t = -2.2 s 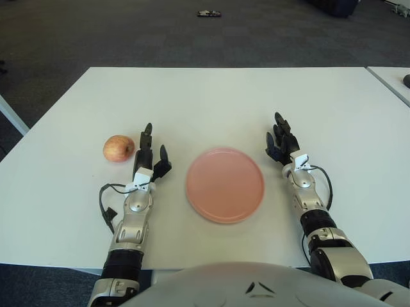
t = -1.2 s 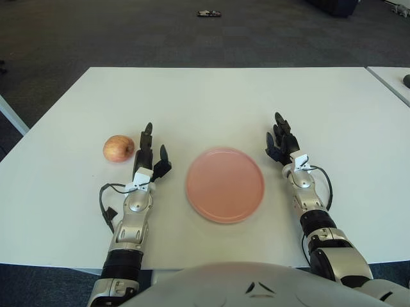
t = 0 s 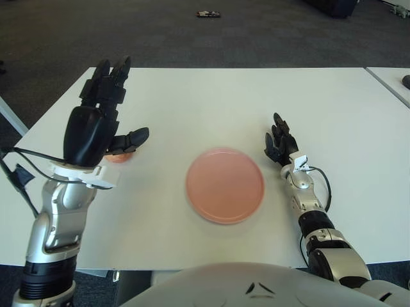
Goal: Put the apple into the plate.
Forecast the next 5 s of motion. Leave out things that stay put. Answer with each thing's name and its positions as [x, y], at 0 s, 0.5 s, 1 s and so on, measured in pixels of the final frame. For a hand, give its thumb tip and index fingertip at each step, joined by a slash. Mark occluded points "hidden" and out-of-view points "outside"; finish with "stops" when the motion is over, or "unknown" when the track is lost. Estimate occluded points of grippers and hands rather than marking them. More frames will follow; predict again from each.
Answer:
left robot hand: [148, 130]/[128, 57] [132, 129]/[114, 55] [115, 130]/[103, 68] [109, 137]/[106, 90] [121, 149]/[126, 107] [128, 155]/[136, 115] [132, 158]/[142, 120] [129, 158]/[139, 122] [123, 158]/[133, 123] [121, 160]/[130, 125] [117, 162]/[128, 129]

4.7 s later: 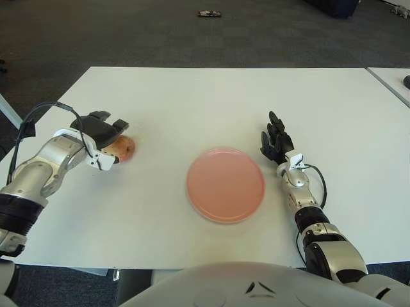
red-yellow apple: [119, 148] [119, 148] [119, 148] [117, 148] [115, 147] [111, 148] [104, 152] [97, 157] [90, 160] [83, 157] [93, 158]
left robot hand: [119, 161]/[128, 126] [117, 164]/[127, 130] [119, 166]/[132, 133] [123, 167]/[136, 136] [125, 169]/[138, 137] [124, 168]/[137, 137] [119, 162]/[131, 129] [113, 155]/[125, 122] [108, 148]/[119, 113] [103, 138]/[113, 100] [101, 138]/[109, 100]

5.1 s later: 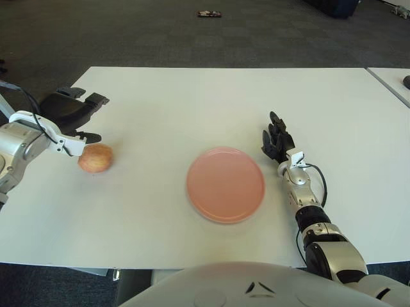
red-yellow apple: [95, 158] [95, 155] [81, 159] [84, 158] [88, 157] [87, 158] [86, 159] [88, 160] [85, 160] [83, 162] [79, 166]
left robot hand: [101, 138]/[109, 100] [97, 152]/[103, 116] [93, 164]/[99, 132] [97, 172]/[103, 140] [99, 177]/[107, 144] [98, 179]/[107, 143] [99, 180]/[108, 145] [96, 181]/[104, 145] [91, 183]/[99, 146] [86, 183]/[94, 146] [82, 185]/[90, 149]

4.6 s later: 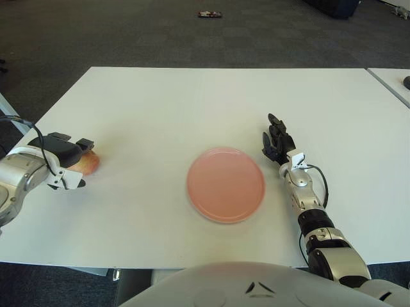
red-yellow apple: [82, 162] [79, 166] [76, 169] [73, 170] [69, 170] [68, 170] [68, 170] [68, 170] [67, 168] [62, 169] [65, 175]
left robot hand: [85, 184]/[93, 146] [81, 186]/[90, 149] [78, 188]/[87, 151] [80, 190]/[88, 156] [82, 189]/[88, 164] [83, 185]/[86, 168] [83, 183]/[85, 169] [83, 183]/[85, 169] [82, 177]/[86, 166] [88, 155]/[92, 142] [101, 127]/[103, 114]
right robot hand: [265, 132]/[269, 114] [265, 132]/[269, 114] [265, 132]/[269, 114] [266, 132]/[271, 114] [268, 132]/[274, 114] stops

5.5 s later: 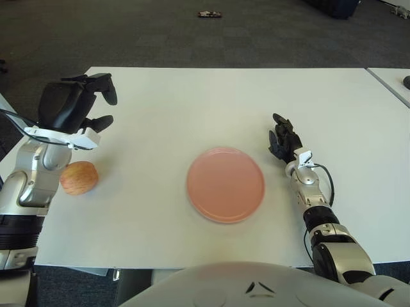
red-yellow apple: [79, 178] [83, 166] [85, 159] [81, 167] [74, 169] [84, 160] [82, 167] [82, 169] [86, 165] [88, 164] [82, 168]
left robot hand: [113, 118]/[114, 104] [117, 123]/[118, 110] [119, 130]/[120, 118] [111, 149]/[112, 131] [96, 164]/[104, 124] [88, 167]/[93, 118] [80, 170]/[82, 125] [81, 173]/[81, 129] [86, 173]/[85, 129] stops

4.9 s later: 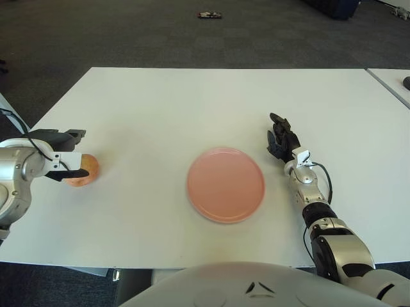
red-yellow apple: [81, 170] [88, 159] [83, 166] [79, 174] [77, 175] [78, 175] [76, 176] [73, 177] [71, 178] stops
left robot hand: [89, 173]/[85, 132] [89, 171]/[86, 130] [88, 181]/[88, 146] [78, 190]/[83, 156] [78, 191]/[81, 158] [80, 194]/[86, 159] [80, 194]/[86, 160] [82, 195]/[87, 161] [84, 196]/[88, 162] stops

